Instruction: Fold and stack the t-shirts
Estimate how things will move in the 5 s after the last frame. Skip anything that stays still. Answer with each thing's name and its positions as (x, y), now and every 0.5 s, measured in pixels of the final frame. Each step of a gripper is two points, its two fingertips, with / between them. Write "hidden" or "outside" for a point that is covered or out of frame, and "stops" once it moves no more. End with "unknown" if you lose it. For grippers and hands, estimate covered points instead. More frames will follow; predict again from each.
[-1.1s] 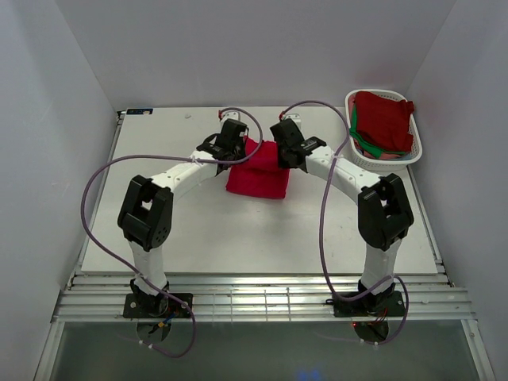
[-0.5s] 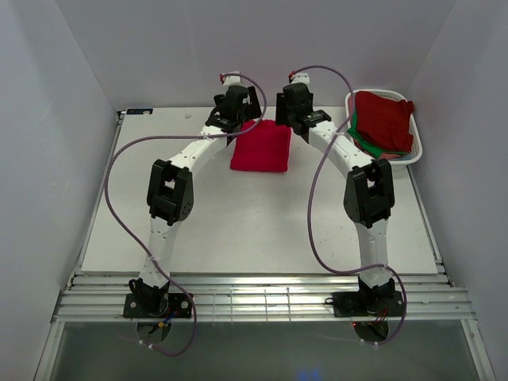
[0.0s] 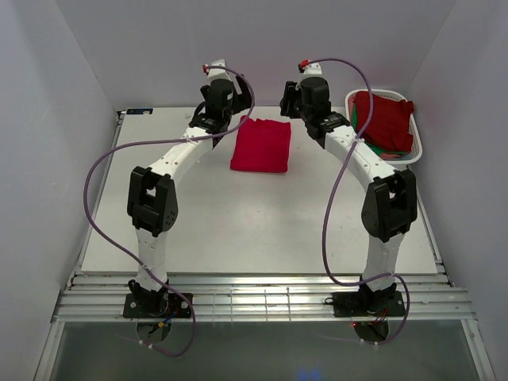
folded red t-shirt: (262, 146) (262, 146) (266, 158) (266, 190) (263, 204) (265, 208) (272, 214) (273, 217) (241, 196) (208, 167) (175, 157)
robot's left gripper: (226, 100)/(249, 94) (224, 151)/(245, 147) (218, 158)/(239, 153) (220, 195)/(240, 191) (230, 197)/(248, 193) (249, 209)/(266, 206) (259, 209)/(264, 207) (263, 210)/(264, 210) (230, 187)/(232, 187) (199, 149)/(201, 149) (161, 149)/(163, 148)
robot's right gripper: (283, 103)/(294, 102) (263, 138)/(263, 138) (269, 166)/(269, 166) (270, 206)/(270, 206) (265, 218)/(265, 218) (267, 221)/(267, 221) (268, 224)/(268, 224) (262, 225)/(278, 222) (274, 202)/(299, 198) (281, 215)/(306, 209) (279, 221)/(303, 215)

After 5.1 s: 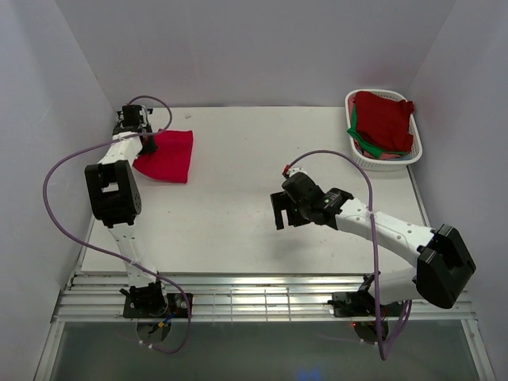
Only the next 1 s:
folded red t-shirt: (166, 156) (141, 154) (139, 155)
robot's left gripper: (150, 151)/(152, 151) (126, 153)/(128, 152) (101, 143)/(122, 132)
robot's right gripper: (277, 222)/(301, 216) (274, 227)/(297, 221) (267, 214)/(289, 209)

